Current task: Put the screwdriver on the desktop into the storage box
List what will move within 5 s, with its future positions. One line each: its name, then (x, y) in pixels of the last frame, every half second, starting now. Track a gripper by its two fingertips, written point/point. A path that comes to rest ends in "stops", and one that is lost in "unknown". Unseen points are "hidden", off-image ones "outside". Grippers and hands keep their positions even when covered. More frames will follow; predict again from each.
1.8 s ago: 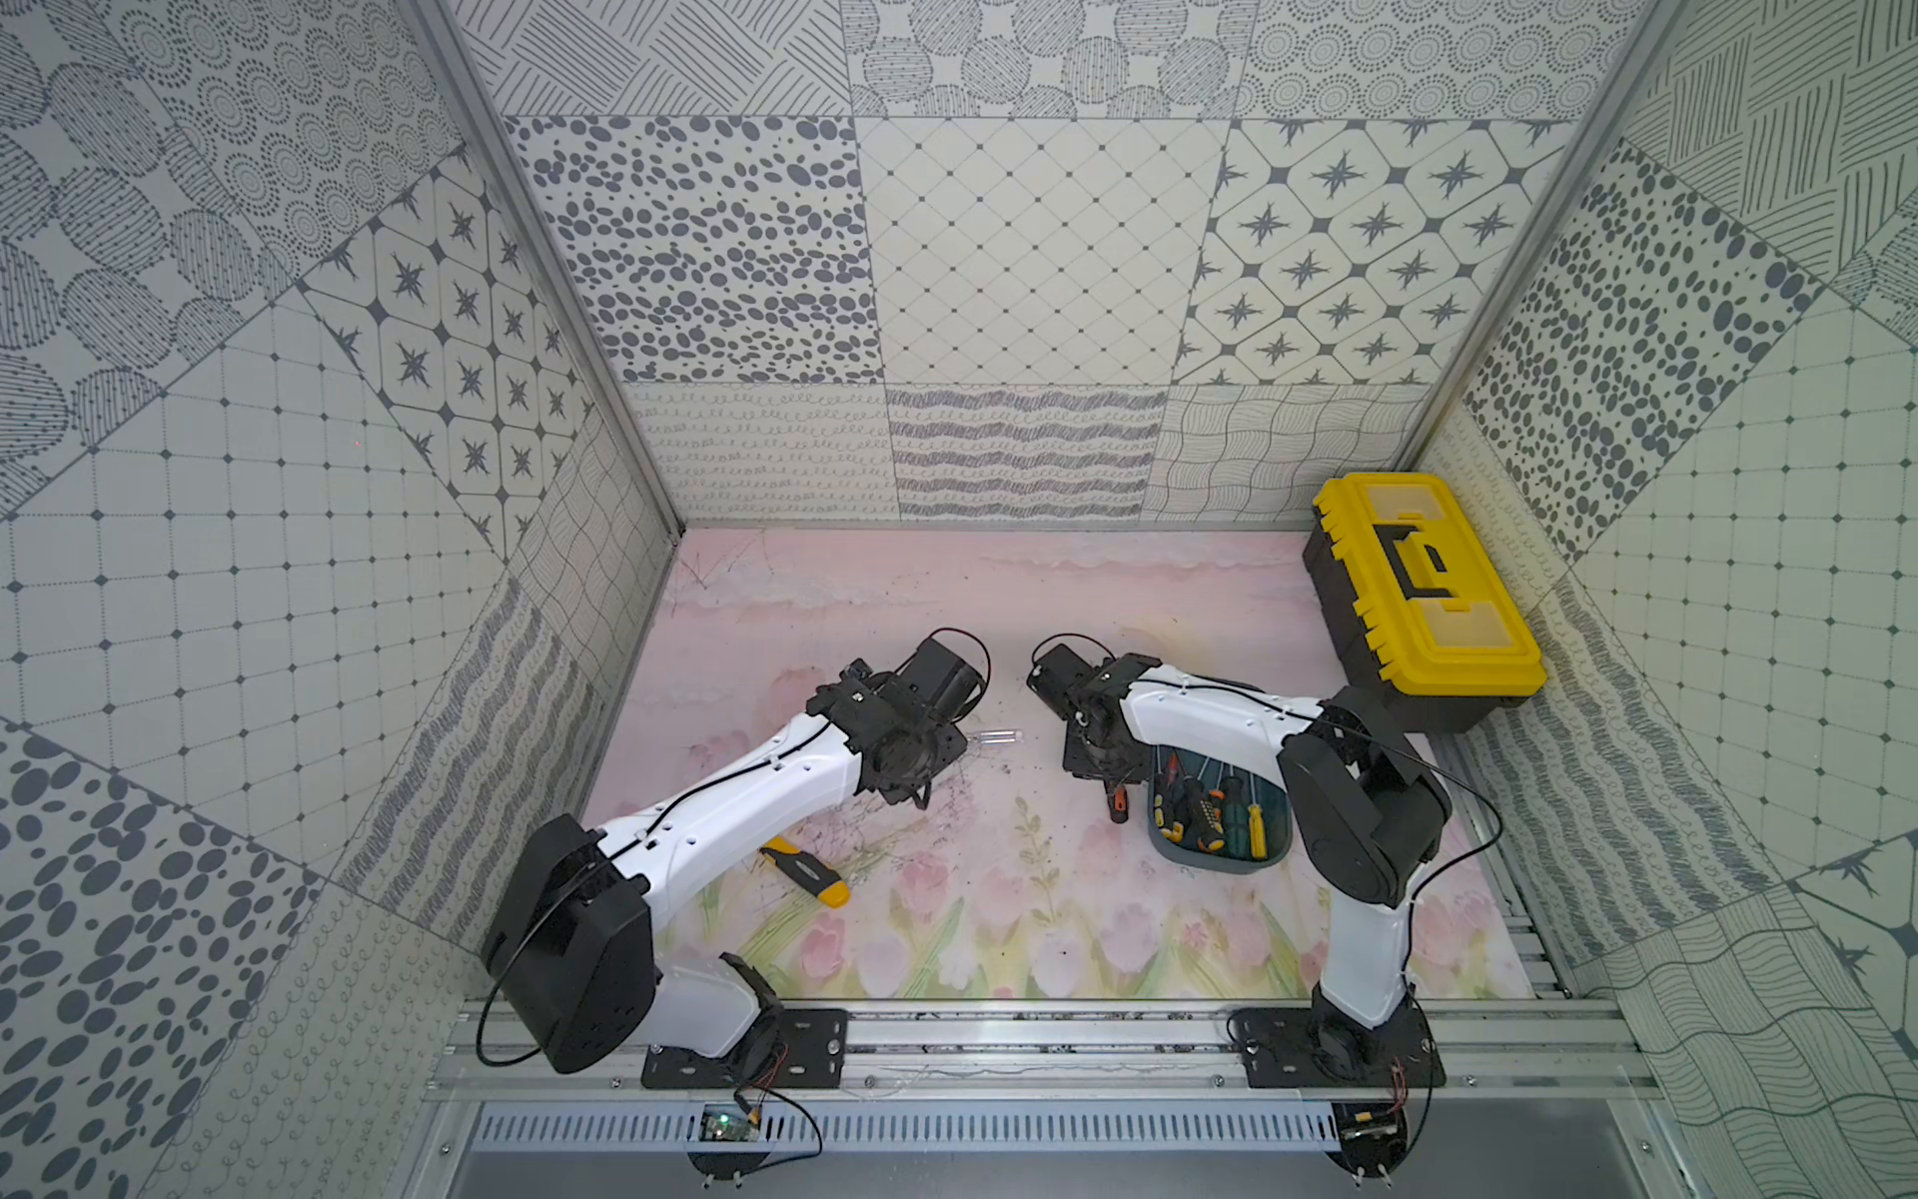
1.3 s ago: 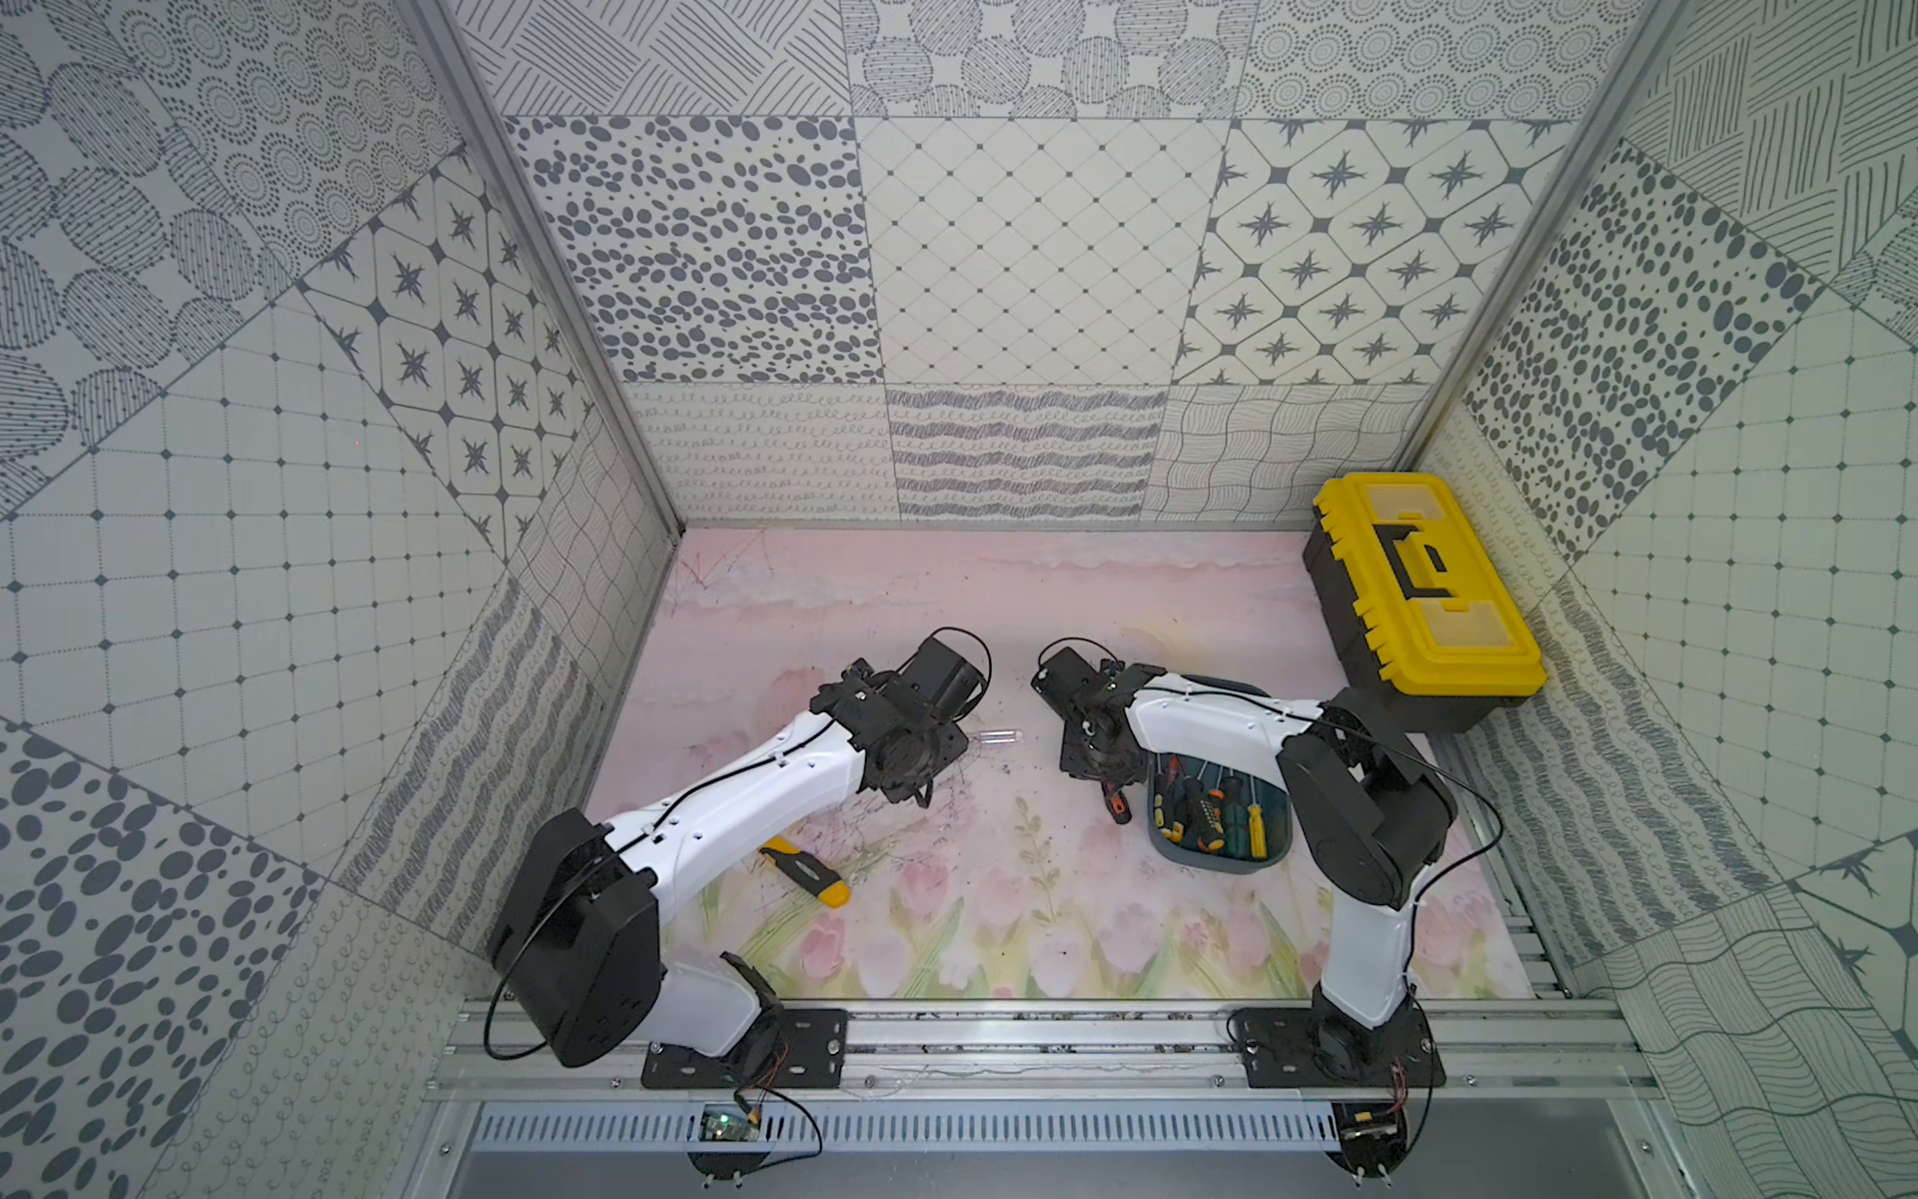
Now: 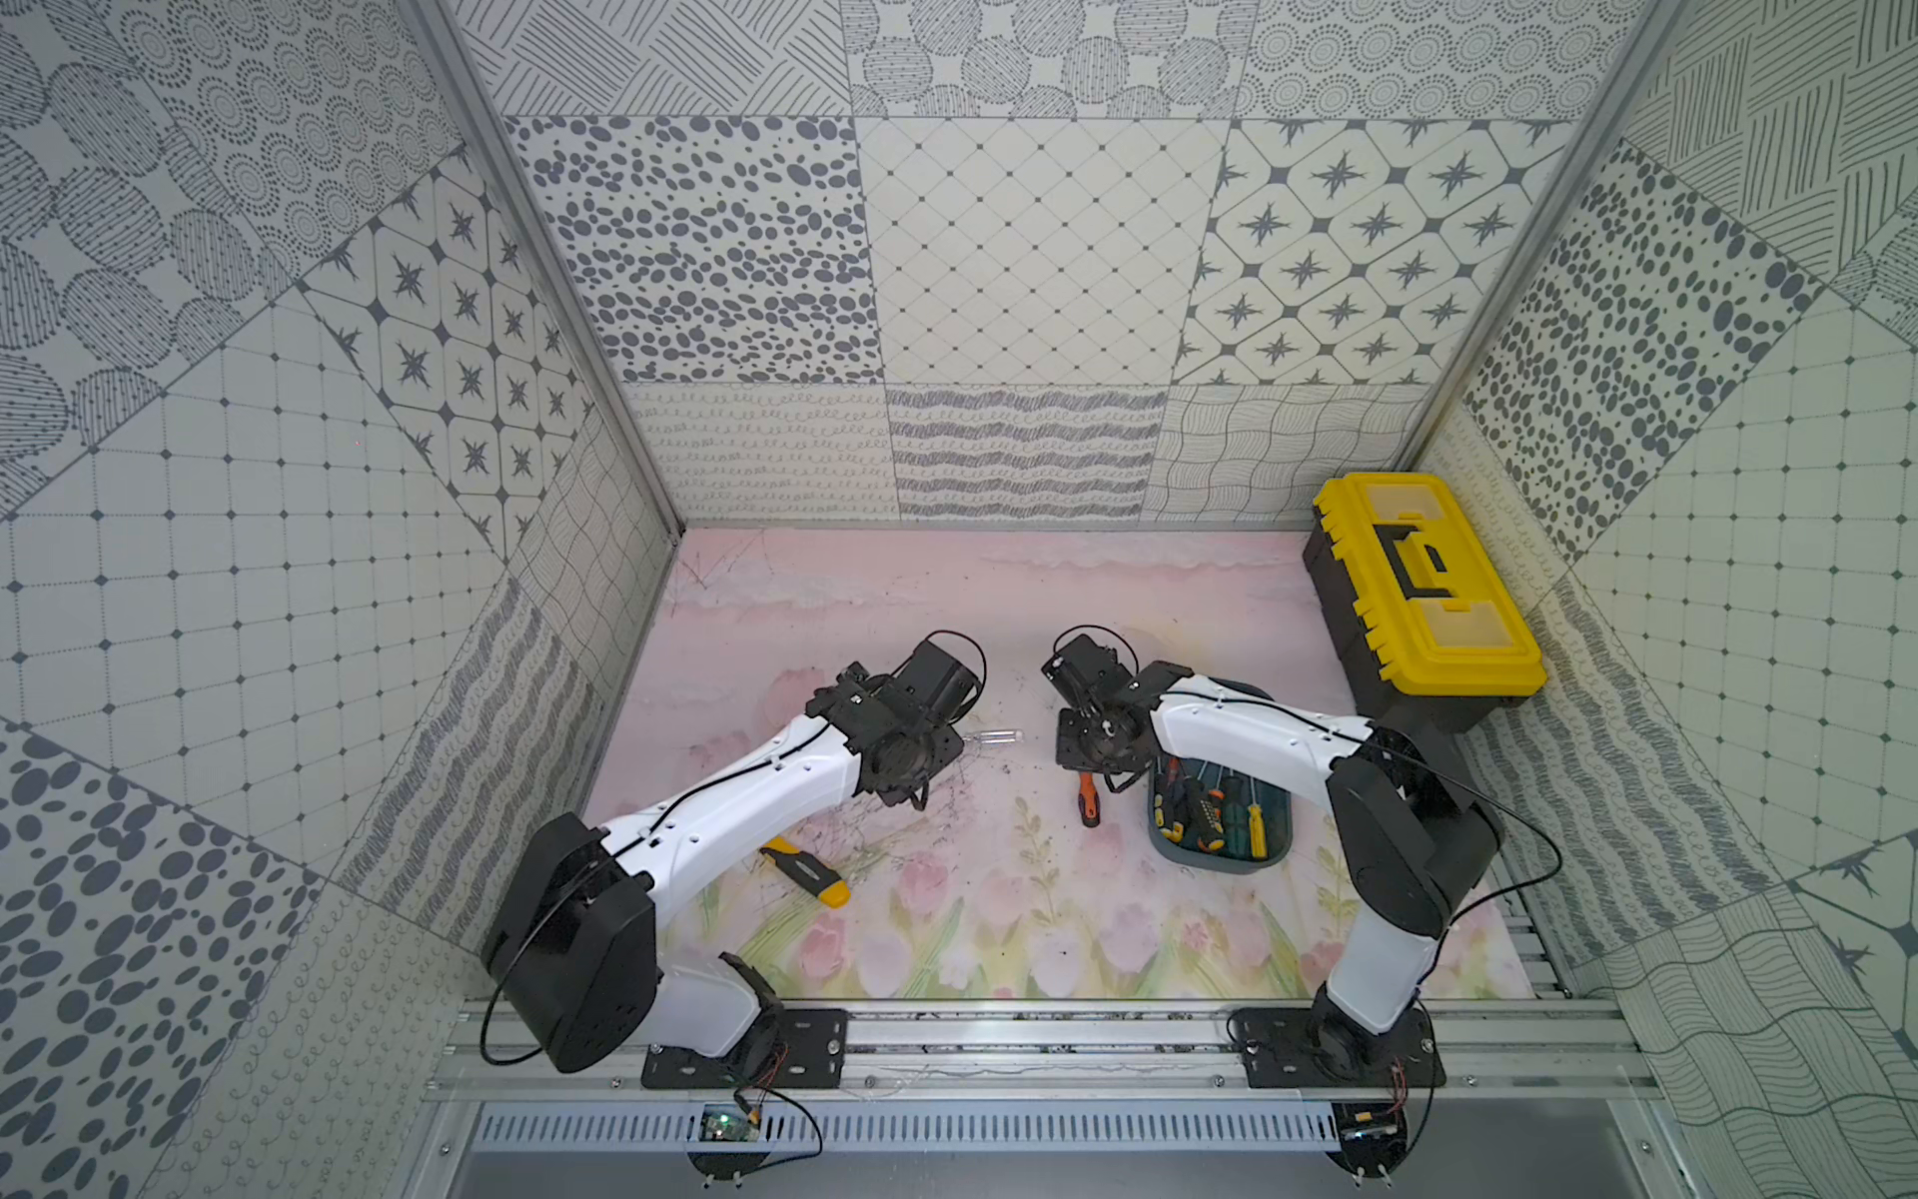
orange and black screwdriver: (1085, 779) (1085, 783) (1085, 788) (1086, 788) (1088, 790) (1154, 764) (1190, 763) (1178, 785) stops
robot's left gripper: (911, 763)/(937, 741) (911, 764)/(938, 741) (910, 764)/(937, 742) (909, 765)/(936, 742) (910, 764)/(936, 741) (910, 765)/(937, 742) (918, 767)/(946, 744) (923, 773)/(952, 749) (964, 760)/(994, 735) (990, 745)/(1017, 721) (984, 748)/(1003, 732)
robot's right gripper: (1076, 755)/(1087, 756) (1076, 757)/(1085, 758) (1066, 771)/(1091, 772) (1068, 783)/(1093, 784) (1074, 785)/(1088, 786) (1106, 721)/(1120, 724) (1194, 771)/(1208, 775) (1171, 785)/(1204, 791) (1196, 755)/(1235, 766) (1197, 770)/(1236, 783) (1198, 777)/(1237, 790)

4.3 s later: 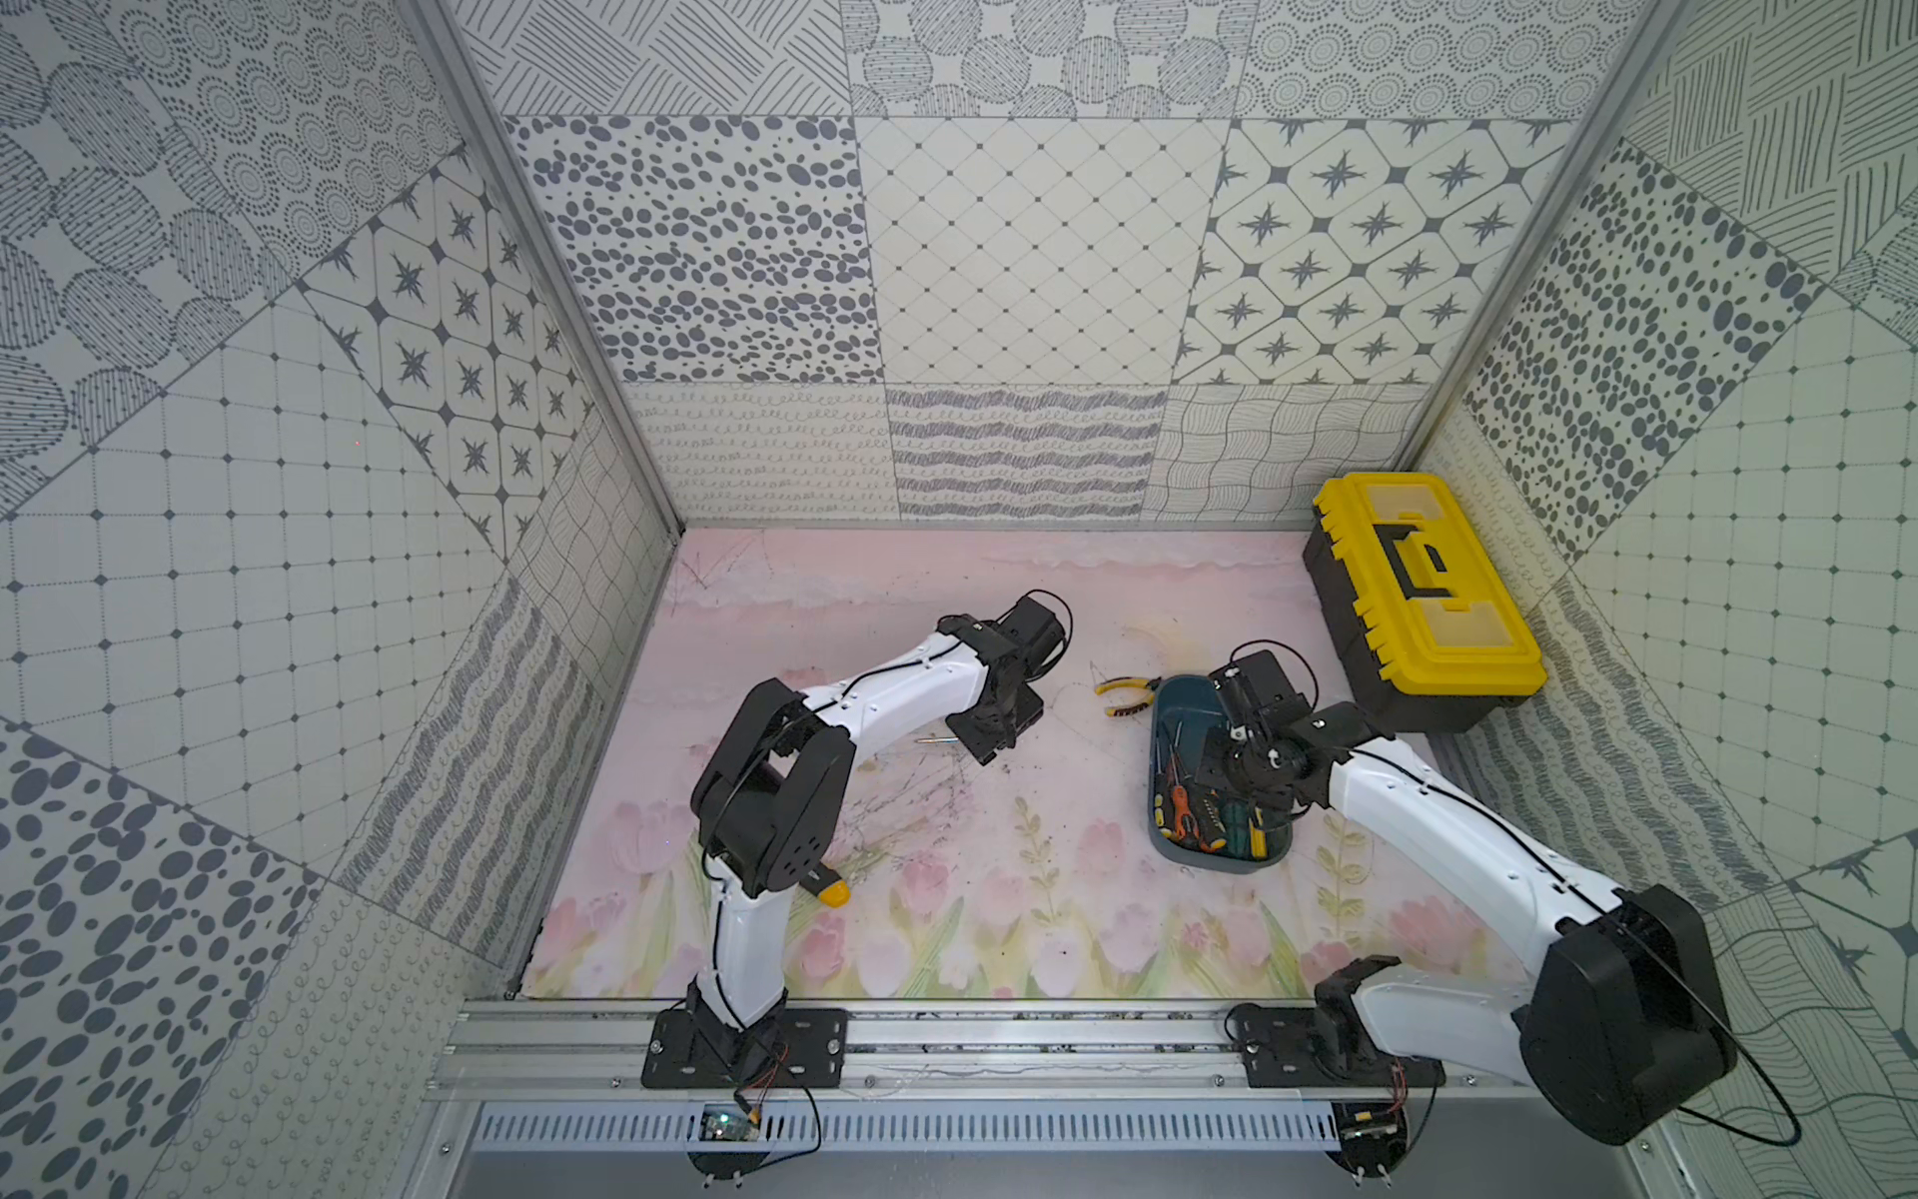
orange and black screwdriver: (1178, 785) (1178, 785) (1178, 785) (1178, 785) (1178, 785) (1178, 785) (1178, 785) (1161, 780) (1118, 767) (1052, 782) (1052, 782)
teal storage box: (1220, 773) (1220, 773) (1220, 773) (1220, 773) (1220, 773) (1220, 773) (1220, 773) (1201, 767) (1154, 749) (1088, 761) (1088, 761)
robot's left gripper: (985, 746)/(1013, 722) (987, 746)/(1011, 726) (981, 751)/(989, 744) (1025, 757)/(1036, 753) (1206, 787)/(1219, 787) (1233, 811)/(1263, 812) (1153, 743)/(1193, 736) (980, 736)/(1012, 718) (921, 728)/(950, 707) (837, 732)/(882, 704) (740, 778)/(809, 750)
robot's right gripper: (1197, 770)/(1236, 782) (1197, 771)/(1236, 783) (1199, 778)/(1237, 791) (1253, 764)/(1292, 783) (1320, 791)/(1361, 818) (1314, 807)/(1357, 835) (1275, 804)/(1319, 828) (1266, 791)/(1276, 794) (1207, 772)/(1213, 773) (1119, 768)/(1154, 769) (1266, 713)/(1335, 739)

